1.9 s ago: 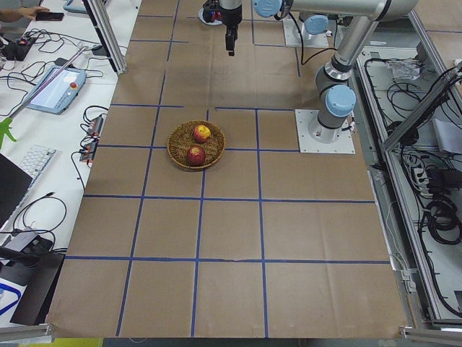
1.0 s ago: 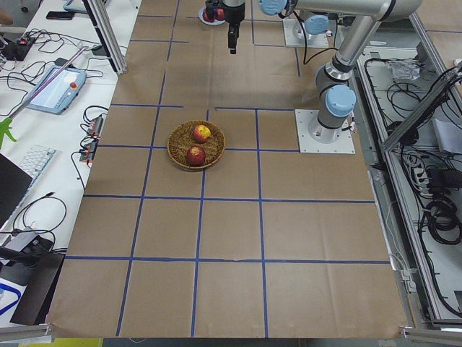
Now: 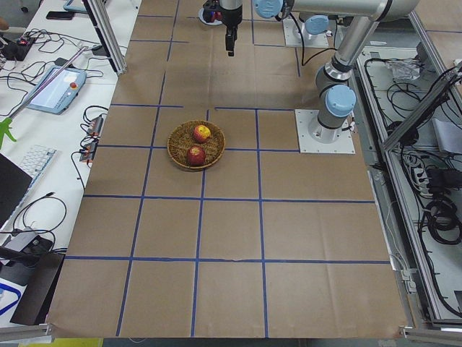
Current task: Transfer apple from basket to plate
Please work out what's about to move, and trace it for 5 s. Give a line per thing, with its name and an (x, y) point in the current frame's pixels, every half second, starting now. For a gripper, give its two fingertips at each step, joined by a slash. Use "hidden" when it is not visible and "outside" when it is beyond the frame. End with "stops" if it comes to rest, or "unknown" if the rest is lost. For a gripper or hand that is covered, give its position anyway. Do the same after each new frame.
red-yellow apple: (201, 134) (201, 134) (201, 134) (201, 134) (201, 133) (199, 132) (197, 121) (201, 95) (206, 68) stops
robot's left gripper: (231, 57)/(234, 42) (224, 82)/(229, 67) (211, 114)/(217, 99) (201, 130)/(208, 115) (200, 139)/(206, 124) (201, 145)/(206, 132) (194, 129)/(198, 121) (201, 94)/(203, 86) (206, 75)/(208, 68) (210, 74)/(212, 67) (211, 75)/(213, 67)

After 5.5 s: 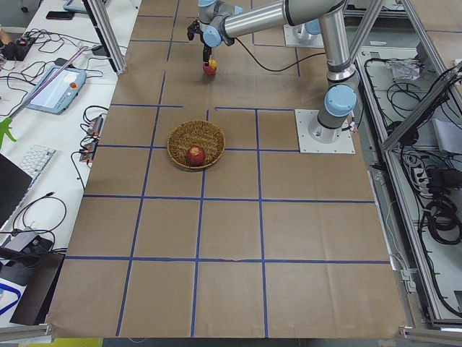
red-yellow apple: (209, 67) (209, 67) (209, 67) (209, 67) (209, 67) (209, 67) (209, 66) (209, 66) (208, 61) (204, 46) hidden
robot's left gripper: (207, 65)/(209, 54) (206, 62)/(209, 50) (215, 62)/(217, 49) (224, 66)/(226, 51) (229, 65)/(231, 50) stops
robot's right gripper: outside outside outside (217, 14)/(217, 4) (212, 39)/(212, 28) (209, 63)/(209, 51) (209, 72)/(209, 61) (211, 74)/(211, 64) (209, 72)/(209, 65) (205, 50)/(205, 44) (211, 18)/(209, 12)

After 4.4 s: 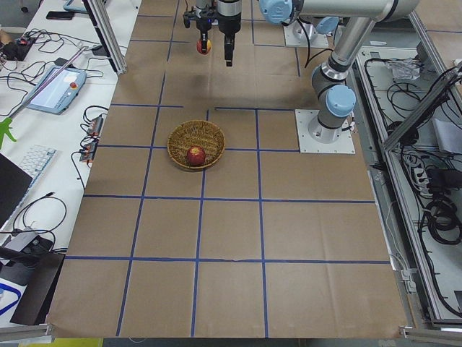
robot's left gripper: (229, 67)/(231, 52) (229, 67)/(231, 52) (229, 68)/(230, 53) (229, 66)/(231, 51) (229, 62)/(231, 47) stops
robot's right gripper: (205, 56)/(205, 49) (209, 22)/(208, 16) (216, 3)/outside (216, 1)/outside (215, 5)/outside (215, 5)/outside (215, 4)/outside (214, 4)/outside outside outside outside

